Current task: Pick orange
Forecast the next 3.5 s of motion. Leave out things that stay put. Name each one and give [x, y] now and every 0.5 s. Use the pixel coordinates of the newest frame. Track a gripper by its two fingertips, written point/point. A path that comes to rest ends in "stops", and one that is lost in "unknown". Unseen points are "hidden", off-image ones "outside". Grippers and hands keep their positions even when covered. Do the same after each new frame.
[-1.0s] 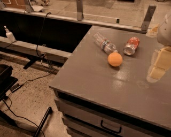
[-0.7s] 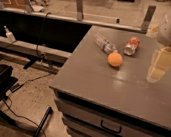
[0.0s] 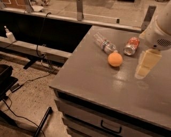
orange: [115, 59] [115, 59] [115, 59] [115, 59] [114, 60] [113, 64] [116, 59] [119, 54]
robot gripper: [139, 77]/[140, 37] [128, 77]/[131, 42] [120, 79]/[123, 48] [114, 78]/[117, 51] [110, 75]/[112, 54] [108, 71]/[110, 58] [111, 65]/[113, 53] [115, 60]/[116, 48]

